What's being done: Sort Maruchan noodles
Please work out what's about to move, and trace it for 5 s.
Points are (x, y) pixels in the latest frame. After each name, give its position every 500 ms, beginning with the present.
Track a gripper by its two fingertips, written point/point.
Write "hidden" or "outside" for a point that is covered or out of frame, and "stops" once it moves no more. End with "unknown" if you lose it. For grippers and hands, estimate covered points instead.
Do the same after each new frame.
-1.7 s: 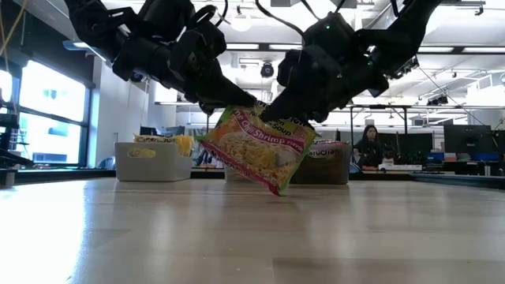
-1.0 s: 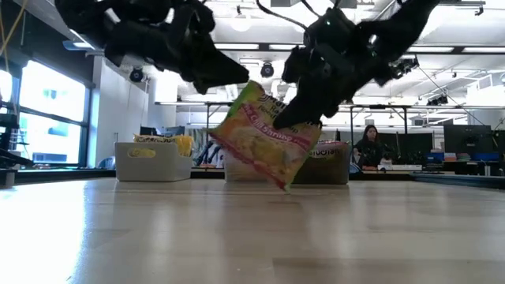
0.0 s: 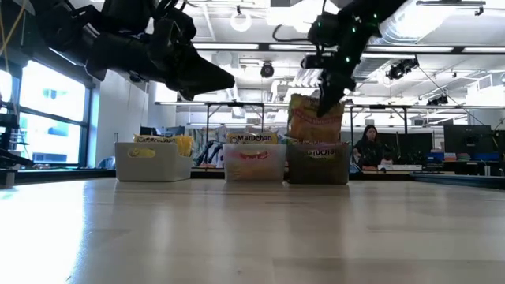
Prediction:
green and pink shrimp ramen packet: (316, 120) (317, 144) (316, 154) stops
robot's right gripper: (317, 115)/(316, 114) (319, 141)/(318, 140) (318, 153)/(317, 151) (321, 148)/(319, 143) (317, 135)/(316, 132) (308, 141)/(308, 140) (307, 140)/(307, 138) (307, 132)/(308, 129) (309, 130)/(309, 129) (308, 138)/(308, 138) (325, 133)/(324, 132)

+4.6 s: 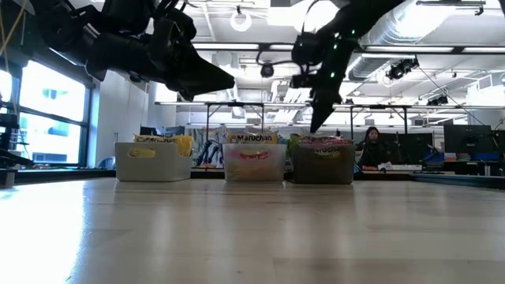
robot's right gripper: (311, 133)/(311, 133) (325, 135)/(324, 134) (325, 148)/(324, 147) (321, 146)/(321, 146) (315, 136)/(315, 136) (321, 134)/(321, 134) (333, 136)/(333, 135) (333, 147)/(332, 147) (329, 137)/(329, 137) (333, 129)/(332, 129) (339, 138)/(339, 137)

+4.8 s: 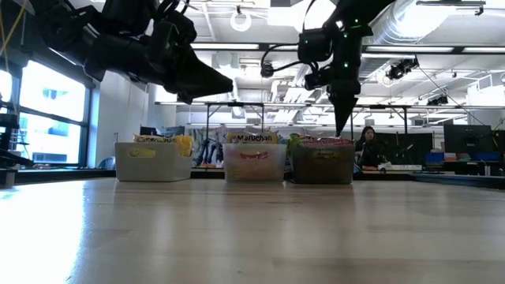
robot's left gripper: (233, 88)/(232, 84) (233, 88)/(232, 84) (233, 88)/(232, 84) (233, 88)/(232, 84) (233, 86)/(232, 82) (233, 86)/(232, 82) (233, 86)/(232, 82) (233, 86)/(232, 82) (229, 86)/(226, 82) (228, 101)/(224, 96) (229, 99)/(225, 93)
robot's right gripper: (338, 131)/(338, 130) (338, 144)/(338, 143) (328, 140)/(328, 140) (331, 130)/(331, 130) (326, 152)/(326, 152) (312, 142)/(312, 142) (313, 144)/(313, 144) (357, 98)/(357, 98) outside outside outside

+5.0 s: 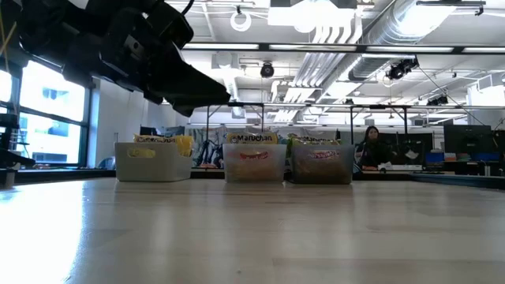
yellow creamy chicken ramen packet: hidden hidden hidden (363, 184) (359, 183) (350, 181) (341, 181) (341, 182) (335, 173) (329, 163) (324, 153)
robot's left gripper: (229, 99)/(225, 93) (230, 97)/(226, 91) (228, 99)/(225, 90) (240, 110)/(238, 92) (277, 146)/(279, 132) (264, 165)/(270, 147) (272, 155)/(272, 145) (294, 179)/(286, 179) (305, 189)/(298, 190) (299, 153)/(299, 153) (278, 118)/(278, 118)
robot's right gripper: outside outside (342, 170)/(342, 170) (332, 155)/(332, 155) (423, 167)/(423, 167) (402, 198)/(402, 198) (398, 201)/(398, 201) (393, 201)/(393, 201) (393, 200)/(393, 200) (404, 158)/(404, 158) (416, 147)/(401, 153)

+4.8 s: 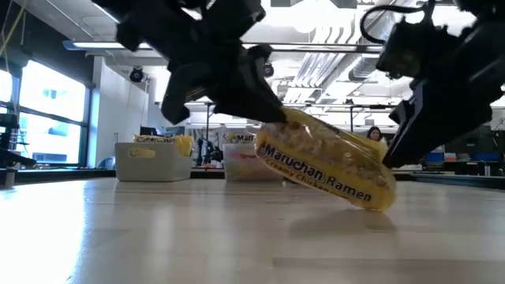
yellow creamy chicken ramen packet: (326, 158) (322, 146) (318, 135) (313, 95) (307, 47) (301, 0) (289, 25) (290, 54) (263, 71) (236, 89) (215, 103)
robot's left gripper: (288, 120)/(288, 120) (276, 113)/(276, 113) (283, 95)/(283, 95) (288, 71)/(288, 71) (287, 11)/(287, 11) outside (279, 2)/(280, 2) (235, 16)/(234, 15) (212, 55)/(205, 45) (224, 60)/(215, 43) (229, 93)/(221, 83)
robot's right gripper: (392, 164)/(388, 165) (407, 145)/(394, 151) (381, 119)/(374, 141) (343, 113)/(335, 133) (339, 44)/(325, 73) outside/(311, 19) (311, 21)/(307, 34) (313, 38)/(308, 49) (300, 82)/(296, 88) (244, 103)/(243, 105) (230, 96)/(230, 99)

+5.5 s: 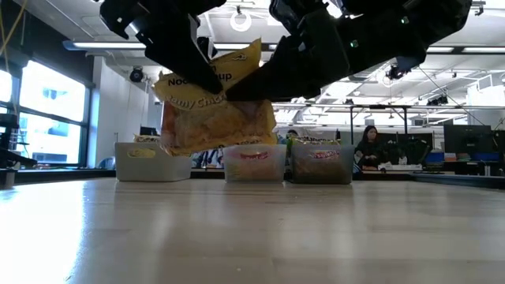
yellow creamy chicken ramen packet: (217, 103) (163, 99) (152, 110) (153, 123) (157, 136) (156, 141) (151, 141) (150, 145) (149, 155) stops
robot's left gripper: (224, 94)/(218, 90) (175, 91)/(170, 91) (159, 102)/(156, 103) (153, 113)/(150, 113) (166, 130)/(164, 130) (164, 135)/(162, 136) (155, 133)/(152, 135) (152, 138)/(150, 138) (153, 148)/(149, 150) (160, 123)/(156, 126) (178, 55)/(177, 55)
robot's right gripper: (228, 94)/(229, 97) (238, 95)/(240, 95) (249, 97)/(249, 97) (251, 102)/(251, 101) (251, 102)/(251, 101) (251, 102)/(251, 101) (251, 102)/(251, 101) (251, 102)/(251, 102) (251, 102)/(251, 101) (253, 106)/(253, 105) (280, 73)/(278, 72)

